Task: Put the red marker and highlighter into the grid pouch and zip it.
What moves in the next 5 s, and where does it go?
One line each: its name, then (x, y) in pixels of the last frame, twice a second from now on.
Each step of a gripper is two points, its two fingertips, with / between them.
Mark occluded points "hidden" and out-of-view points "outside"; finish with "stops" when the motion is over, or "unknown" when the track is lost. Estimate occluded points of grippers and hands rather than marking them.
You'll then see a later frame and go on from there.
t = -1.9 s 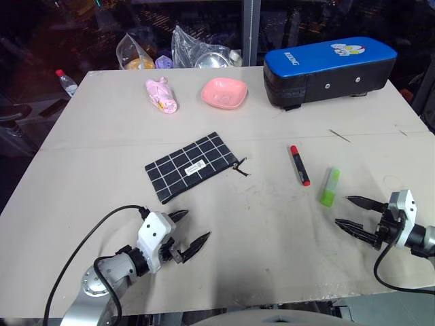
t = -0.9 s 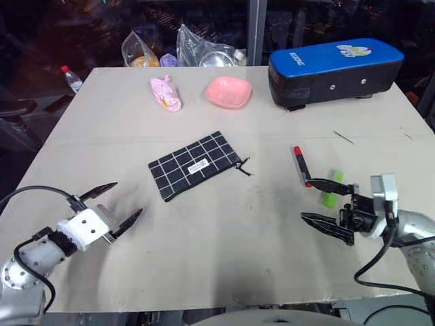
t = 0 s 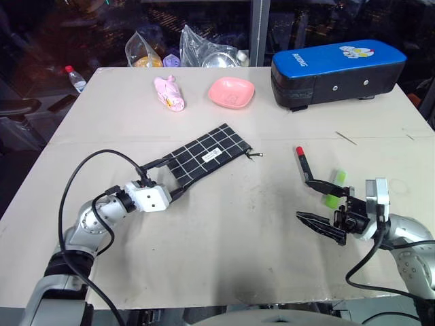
black grid pouch: (208, 155) (213, 146) (216, 137) (218, 134) (221, 146) (238, 156) (240, 156) (238, 158) (240, 156) (241, 155) (240, 151)
left gripper: (177, 157)/(194, 182) (186, 152)/(201, 171) (198, 153)/(203, 157) (204, 150)/(207, 153) (200, 164)/(204, 166) (209, 170)/(214, 173) (213, 170)/(219, 175) (213, 156)/(230, 178) (224, 164)/(230, 168) (224, 163)/(229, 167) (226, 160)/(230, 164)
right gripper: (304, 181)/(296, 214) (305, 178)/(296, 209) (307, 176)/(296, 206) (307, 176)/(296, 205) (305, 171)/(293, 200) (276, 143)/(262, 175) (260, 156)/(258, 159) (258, 157)/(257, 161) (259, 156)/(258, 160) (265, 152)/(257, 167) (290, 153)/(276, 169)

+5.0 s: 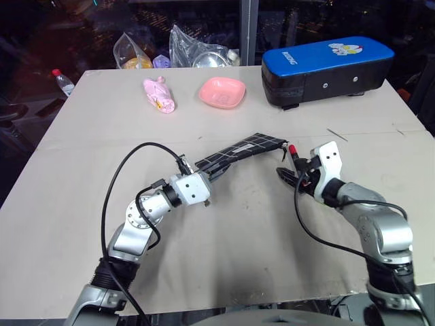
black grid pouch: (240, 151) (241, 152) (242, 153) (243, 165) (248, 169) (258, 168) (263, 165) (262, 158) (252, 140) (249, 133) (249, 131)
red and black marker: (298, 165) (297, 165) hidden (305, 164) (309, 163) (313, 164) (315, 164) (315, 164) (318, 165) (314, 164) (314, 143)
left gripper: (226, 160)/(230, 164) (227, 161)/(231, 165) (231, 162)/(235, 166) (237, 162)/(240, 166) (241, 159)/(243, 163) (241, 156)/(243, 161) (242, 156)/(244, 160) (245, 149)/(248, 153) (231, 139)/(234, 142) (227, 133)/(230, 137) (228, 131)/(231, 135)
right gripper: (290, 153)/(276, 169) (283, 152)/(277, 159) (261, 158)/(258, 162) (235, 172)/(233, 177) (236, 172)/(234, 177) (269, 166)/(268, 171) (276, 161)/(275, 165) (259, 138)/(258, 171) (295, 115)/(281, 148) (307, 143)/(298, 157) (315, 140)/(310, 147)

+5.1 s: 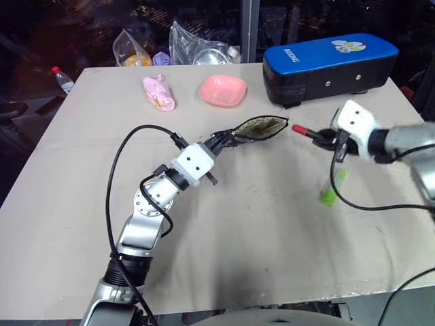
black grid pouch: (249, 131) (258, 133) (257, 126) (264, 137) (264, 141) (264, 142) (264, 143) (266, 143) (270, 149) (269, 147) (268, 145)
red and black marker: (315, 136) (288, 134) hidden hidden (269, 145) (268, 145) (268, 145) (269, 146) hidden hidden hidden
green highlighter: (334, 187) (337, 187) (337, 187) (336, 187) (337, 187) (334, 182) (332, 177) (317, 137) (287, 146) (279, 146) (271, 147)
left gripper: (228, 131)/(231, 134) (239, 132)/(243, 136) (249, 139)/(253, 143) (245, 137)/(249, 141) (244, 137)/(247, 141) (244, 140)/(248, 144) (245, 142)/(248, 147) (246, 146)/(249, 151) (254, 151)/(256, 155) (251, 149)/(254, 153) (248, 146)/(251, 151)
right gripper: (317, 134)/(312, 141) (277, 131)/(277, 137) (258, 129)/(258, 137) (268, 117)/(262, 151) (347, 133)/(324, 154) (340, 163)/(326, 176) (336, 185)/(330, 191) (327, 129)/(326, 145) (292, 135)/(296, 147) (284, 127)/(285, 158) (268, 129)/(264, 173)

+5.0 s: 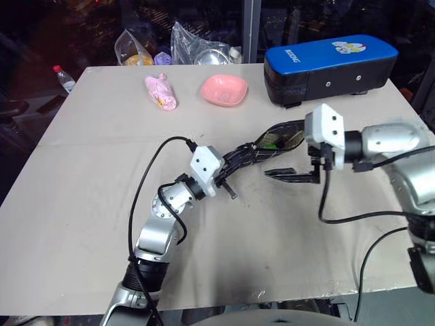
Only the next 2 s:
right gripper: (268, 129)/(264, 173) (258, 134)/(239, 163) (248, 138)/(238, 156) (257, 129)/(253, 135) (301, 113)/(299, 117)

